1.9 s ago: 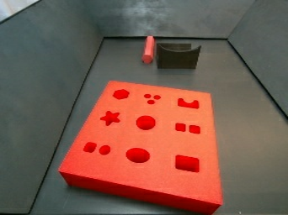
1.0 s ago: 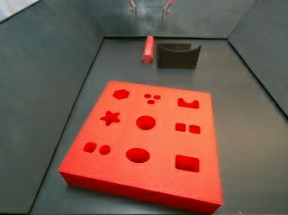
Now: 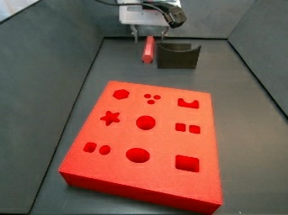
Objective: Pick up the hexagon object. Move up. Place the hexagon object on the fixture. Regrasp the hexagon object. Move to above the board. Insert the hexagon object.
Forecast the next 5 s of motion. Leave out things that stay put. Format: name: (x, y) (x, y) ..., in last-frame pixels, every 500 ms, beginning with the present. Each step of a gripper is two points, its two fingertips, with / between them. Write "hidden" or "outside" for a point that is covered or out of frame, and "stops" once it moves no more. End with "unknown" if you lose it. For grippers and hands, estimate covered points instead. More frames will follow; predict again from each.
red hexagonal peg: (148, 49) (148, 49) (148, 49) (147, 48) (147, 45) (148, 31) (148, 15) (151, 2) (162, 4) (175, 7) (185, 7)
gripper: (161, 44)/(139, 43) (160, 47)/(139, 46) (154, 47)/(144, 46) (154, 46)/(144, 45) (154, 43)/(145, 42) (155, 30)/(145, 29) (157, 15)/(146, 15) outside (167, 2)/(155, 3) (180, 7)/(166, 8) (188, 7)/(175, 8)

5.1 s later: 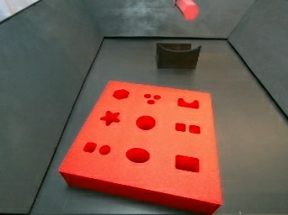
red hexagonal peg: (186, 7) (183, 0) (179, 1) (182, 11) (180, 28) (181, 43) stops
gripper: (189, 6)/(175, 7) (187, 3)/(173, 3) (187, 3)/(174, 3) (184, 22)/(172, 21) (183, 42)/(171, 42) (183, 53)/(172, 53) (192, 43)/(167, 43) (196, 24)/(169, 24) (205, 8)/(174, 5) outside outside

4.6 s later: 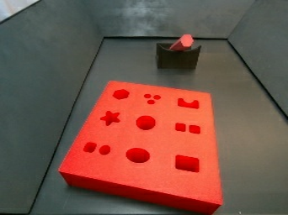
red hexagonal peg: (180, 45) (180, 45) (180, 45) (180, 45) (180, 45) (180, 45) (180, 45) (180, 45) (180, 45) (183, 28) (185, 4)
gripper: outside outside outside outside outside outside (204, 9)/(172, 8) (200, 32)/(170, 32) (189, 46)/(176, 46) (193, 26)/(178, 27) outside

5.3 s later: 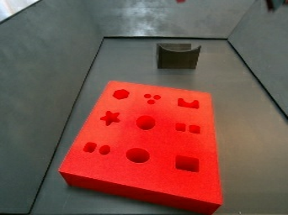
red hexagonal peg: (181, 0) hidden hidden (148, 4) (146, 7) (144, 12) (144, 24) (144, 38) (132, 47) (117, 52) (112, 51)
gripper: outside outside outside outside outside outside outside (159, 15)/(135, 9) (145, 39)/(127, 32) (127, 39)/(112, 34) (121, 38)/(107, 33)

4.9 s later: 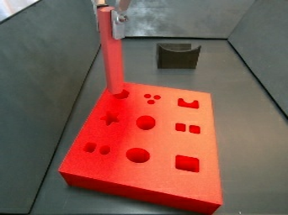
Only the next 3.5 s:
red hexagonal peg: (112, 50) (113, 52) (114, 53) (115, 55) (116, 57) (119, 58) (125, 65) (128, 69)
red board with shaped holes: (147, 141) (147, 141) (147, 141) (147, 141) (147, 141) (148, 141) (152, 142) (154, 142)
gripper: (121, 37)/(107, 32) (122, 43)/(108, 38) (122, 42)/(108, 37) (121, 46)/(107, 41) (127, 47)/(113, 41) (127, 47)/(112, 41) (133, 54)/(118, 47) (139, 69)/(125, 62)

